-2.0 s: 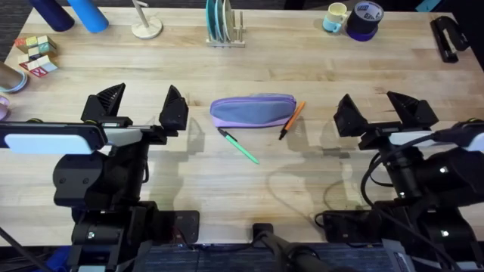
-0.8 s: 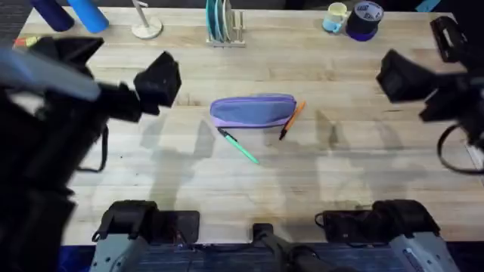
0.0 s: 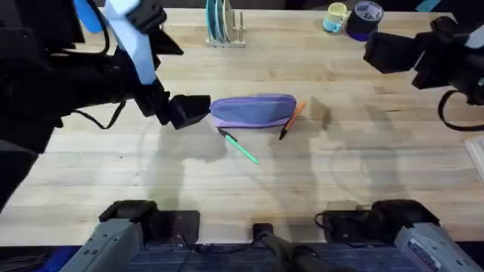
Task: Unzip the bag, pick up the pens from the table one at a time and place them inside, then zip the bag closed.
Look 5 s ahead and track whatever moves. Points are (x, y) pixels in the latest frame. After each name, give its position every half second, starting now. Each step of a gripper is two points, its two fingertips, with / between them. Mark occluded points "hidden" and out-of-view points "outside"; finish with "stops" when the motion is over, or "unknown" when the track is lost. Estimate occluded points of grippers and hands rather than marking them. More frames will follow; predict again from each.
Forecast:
robot's left gripper: (185, 53)/(210, 93) (191, 66)/(211, 104) (211, 83)/(223, 113) (217, 89)/(227, 116) (223, 102)/(223, 102) stops
robot's right gripper: (374, 35)/(425, 30) (374, 35)/(425, 30) (374, 35)/(425, 30) (374, 35)/(425, 30) (371, 44)/(418, 42) (336, 76)/(369, 82) (312, 84)/(337, 95) (294, 86)/(313, 100) (285, 89)/(297, 103) (290, 94)/(290, 94) (291, 87)/(291, 87)

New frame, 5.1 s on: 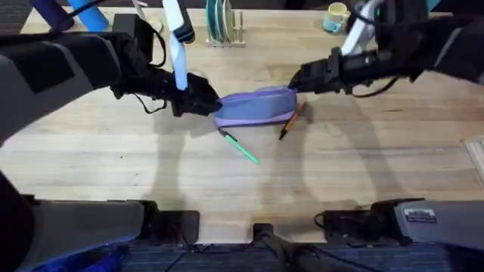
purple zippered pencil bag: (255, 107) (256, 100) (246, 96) (243, 97) (248, 99) stops
robot's right gripper: (291, 83)/(291, 83) (281, 71)/(281, 71) (246, 63)/(247, 63) (231, 70)/(234, 69) (260, 52)/(295, 42) (303, 35)/(341, 32) (317, 49)/(334, 63) (306, 54)/(320, 69) (299, 61)/(316, 72) (292, 58)/(309, 66) (283, 60)/(301, 70)

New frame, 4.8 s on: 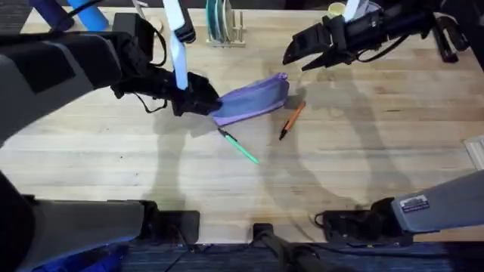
robot's right gripper: (285, 58)/(303, 65) (279, 66)/(296, 77) (274, 71)/(287, 79) (281, 75)/(282, 75) (286, 76)/(286, 76) (285, 69)/(285, 69) (259, 75)/(259, 75) (226, 80)/(226, 80) (221, 82)/(221, 82) (231, 51)/(267, 31) (250, 47)/(288, 29)

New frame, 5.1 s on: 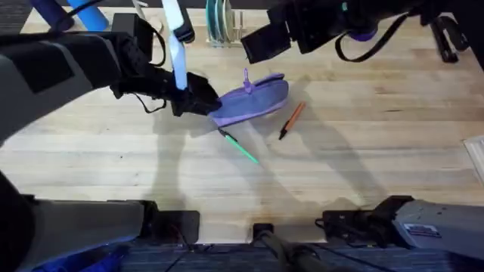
robot's right gripper: (251, 48)/(288, 30) (252, 59)/(287, 41) (247, 73)/(279, 56) (242, 83)/(273, 67) (231, 91)/(260, 76) (231, 90)/(253, 79) (240, 84)/(241, 84) (236, 82)/(236, 82) (214, 80)/(214, 80) (206, 90)/(223, 77) (247, 51)/(279, 30)

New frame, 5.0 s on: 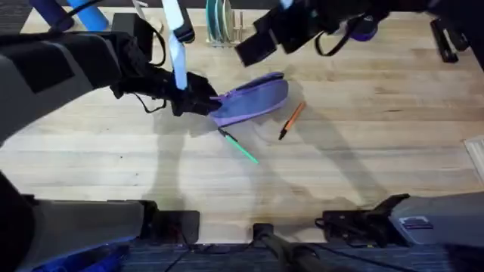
robot's left gripper: (222, 102)/(222, 102) (218, 90)/(227, 117) (216, 88)/(226, 113) (213, 84)/(224, 110) (210, 70)/(223, 104) stops
robot's right gripper: (247, 51)/(279, 30) (255, 58)/(284, 32) (260, 49)/(282, 9) (272, 60)/(267, 6) (277, 73)/(267, 23) (275, 61)/(271, 42) (264, 70)/(264, 70) (258, 83)/(258, 82) (249, 85)/(249, 85) (252, 98)/(246, 80) (254, 103)/(245, 74)

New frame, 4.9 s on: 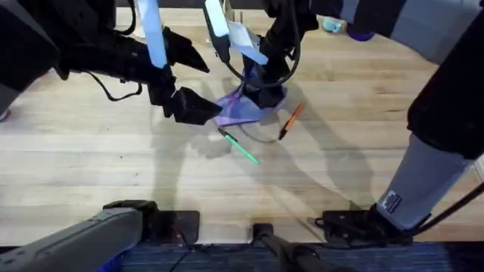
robot's right gripper: (254, 103)/(245, 74) (252, 92)/(251, 60) (266, 75)/(269, 36) (287, 75)/(294, 33) (315, 88)/(329, 45) (313, 90)/(344, 69) (316, 80)/(353, 84) (316, 75)/(352, 84) (302, 86)/(337, 93) (291, 97)/(324, 105) (295, 105)/(324, 121)

